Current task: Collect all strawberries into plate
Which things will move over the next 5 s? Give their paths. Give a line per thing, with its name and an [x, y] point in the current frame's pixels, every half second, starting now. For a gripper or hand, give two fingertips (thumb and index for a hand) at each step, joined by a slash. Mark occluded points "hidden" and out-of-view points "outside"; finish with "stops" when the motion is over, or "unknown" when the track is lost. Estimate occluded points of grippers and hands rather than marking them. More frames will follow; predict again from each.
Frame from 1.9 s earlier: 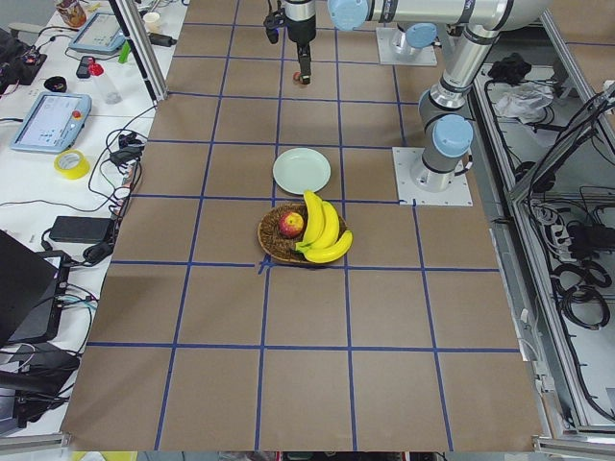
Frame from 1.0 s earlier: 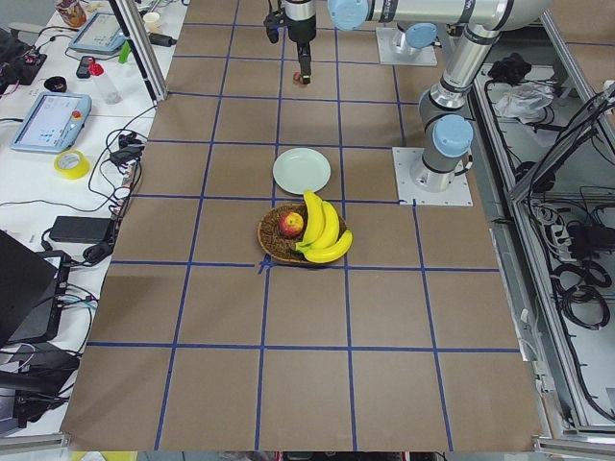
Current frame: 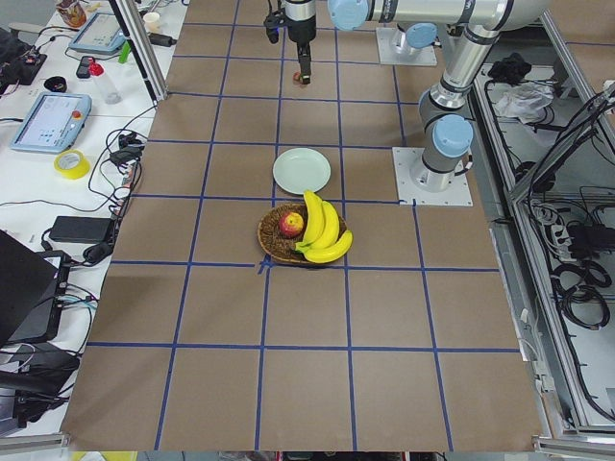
small red strawberry: [302, 81] [302, 81] [302, 81] [302, 81] [302, 81] [302, 80] [298, 73] [301, 85] [307, 106] [308, 113] [308, 114]
robot's right gripper: outside outside [284, 20]/[283, 7] [294, 72]/[297, 59] [300, 83]/[306, 71] [300, 87]/[307, 76] [299, 83]/[302, 79] [298, 89]/[301, 85] [305, 114]/[308, 110] [299, 108]/[305, 99] [294, 68]/[300, 55]

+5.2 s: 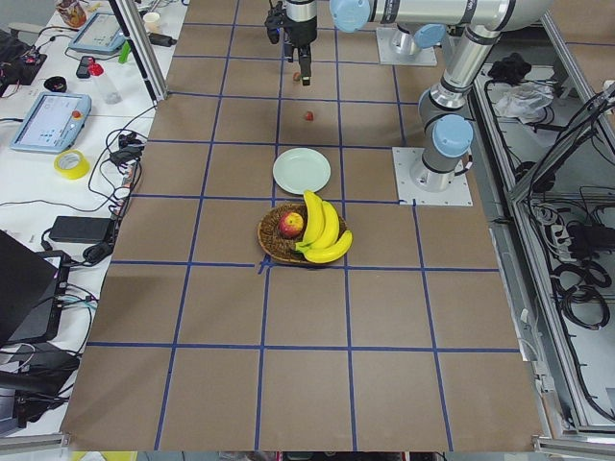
small red strawberry: [297, 76] [297, 76] [297, 76] [297, 76] [297, 76] [303, 87] [311, 100] stops
robot's right gripper: [291, 63]/[298, 51] [285, 73]/[297, 63] [288, 80]/[301, 71] [294, 82]/[300, 77] [296, 86]/[300, 83] [307, 103]/[308, 99] [309, 109]/[310, 103] [297, 89]/[298, 77] [292, 42]/[291, 30] [304, 42]/[301, 31] [305, 47]/[301, 35]

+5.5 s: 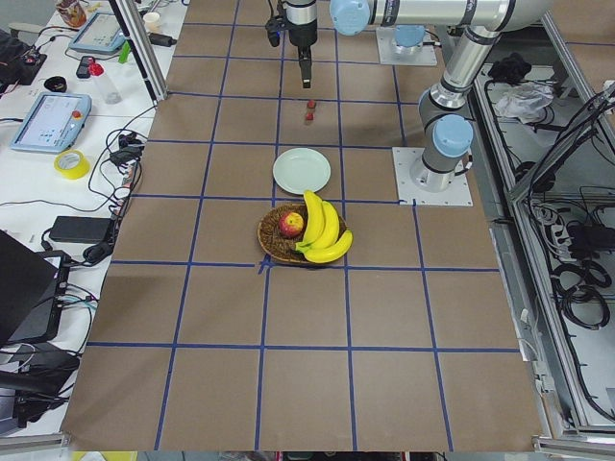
robot's left gripper: [307, 89]/[305, 70] [307, 89]/[305, 71] [308, 89]/[305, 71] [308, 89]/[306, 71] [308, 89]/[305, 71] [307, 89]/[305, 71] [307, 89]/[305, 71] [307, 90]/[305, 71] [305, 95]/[303, 77] [302, 100]/[300, 82] [296, 109]/[293, 91]
robot's right gripper: [305, 47]/[303, 41] [301, 44]/[301, 40] [292, 65]/[293, 61] [293, 101]/[295, 96] [296, 112]/[297, 107] [295, 107]/[297, 99] [289, 64]/[291, 51] outside outside outside outside

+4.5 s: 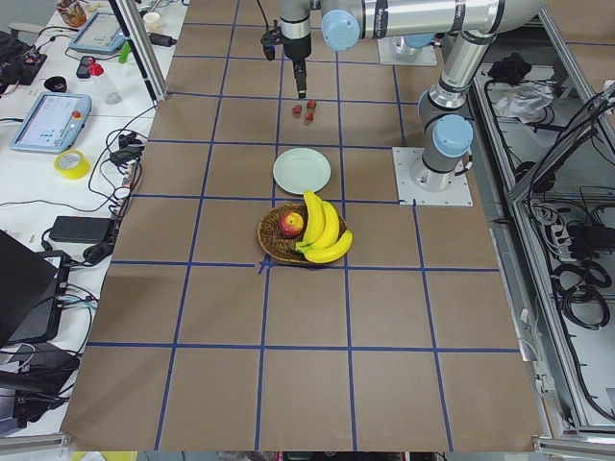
small red strawberry: [297, 109] [297, 109] [297, 109] [297, 109] [297, 109] [293, 108] [286, 104] [279, 101] [282, 129] [287, 162] [291, 172]
human hand: outside outside [5, 25]/[9, 25] [4, 19]/[8, 19] [2, 14]/[6, 13] [2, 13]/[6, 11] [3, 14]/[7, 13] [4, 16]/[8, 14] [5, 19]/[9, 18] [6, 23]/[10, 23] [24, 42]/[29, 43]
robot's left gripper: [302, 101]/[300, 83] [296, 109]/[292, 92] [294, 106]/[290, 89] [294, 108]/[290, 91] [296, 113]/[293, 96] [297, 116]/[296, 104] [295, 112]/[295, 107] [276, 107]/[276, 102] [271, 134]/[272, 129] [288, 166]/[288, 160] [295, 177]/[295, 171]

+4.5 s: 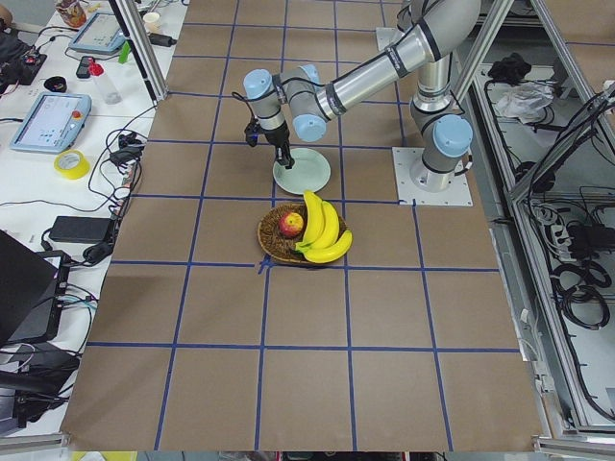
small red strawberry: hidden hidden hidden [308, 115] [308, 115] [308, 115] hidden hidden hidden hidden [289, 161]
human hand: [6, 23]/[11, 23] [25, 44]/[31, 45] [25, 51]/[31, 52] [22, 57]/[29, 57] outside outside outside outside outside outside outside
robot's left gripper: [289, 168]/[290, 162] [295, 177]/[295, 171] [286, 172]/[287, 155] [283, 137]/[281, 119] [295, 121]/[293, 104] [304, 125]/[302, 107] [309, 127]/[306, 110] [310, 126]/[308, 115] [301, 122]/[300, 116] [284, 138]/[284, 131] [292, 164]/[292, 157]

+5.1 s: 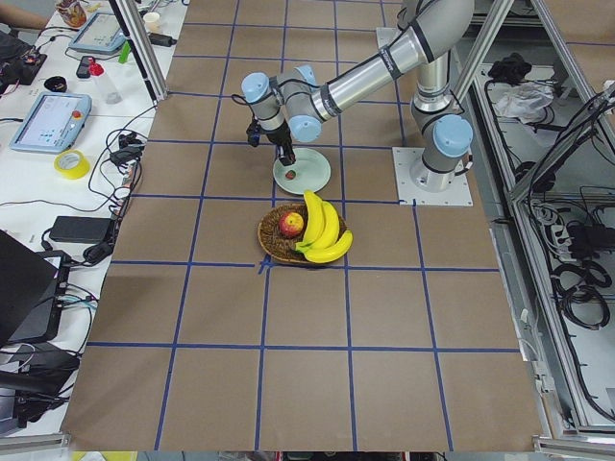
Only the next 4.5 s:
small red strawberry: [289, 161] [297, 171] [302, 177] stops
small red strawberry: hidden hidden hidden hidden [311, 104] [311, 104] [311, 104] [306, 101] [295, 105] [289, 131]
robot's left gripper: [294, 167]/[294, 160] [303, 175]/[303, 168] [295, 173]/[295, 156] [287, 131]/[286, 113] [298, 106]/[295, 89] [309, 113]/[306, 95] [313, 111]/[311, 98] [309, 105]/[309, 99] [290, 104]/[289, 97] [289, 136]/[288, 129]

